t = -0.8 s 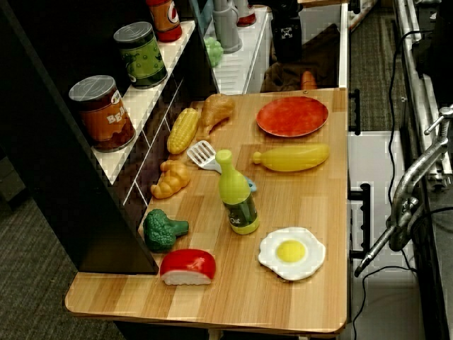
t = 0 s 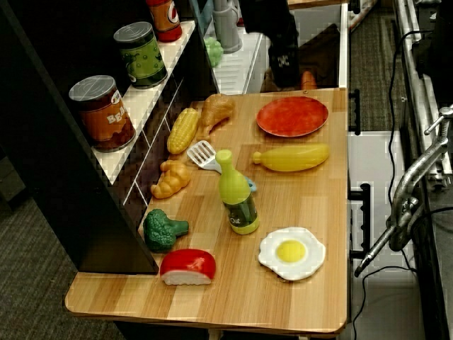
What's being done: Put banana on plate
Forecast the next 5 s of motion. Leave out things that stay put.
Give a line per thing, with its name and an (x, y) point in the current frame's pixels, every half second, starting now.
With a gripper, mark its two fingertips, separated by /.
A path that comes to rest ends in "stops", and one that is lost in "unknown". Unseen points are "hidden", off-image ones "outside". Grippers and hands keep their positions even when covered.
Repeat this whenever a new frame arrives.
yellow toy banana: (292, 157) (292, 157) (292, 157) (292, 157) (292, 157) (292, 158) (293, 161) (294, 147) (296, 122) (302, 101) (313, 97)
black robot gripper: (287, 86)/(285, 62) (302, 108)/(298, 82) (316, 129)/(311, 101) (303, 138)/(299, 109) (298, 150)/(294, 121) (299, 163)/(295, 135) (303, 169)/(300, 143) (306, 156)/(303, 133) (307, 131)/(304, 111) (313, 109)/(310, 92) (322, 105)/(319, 89)

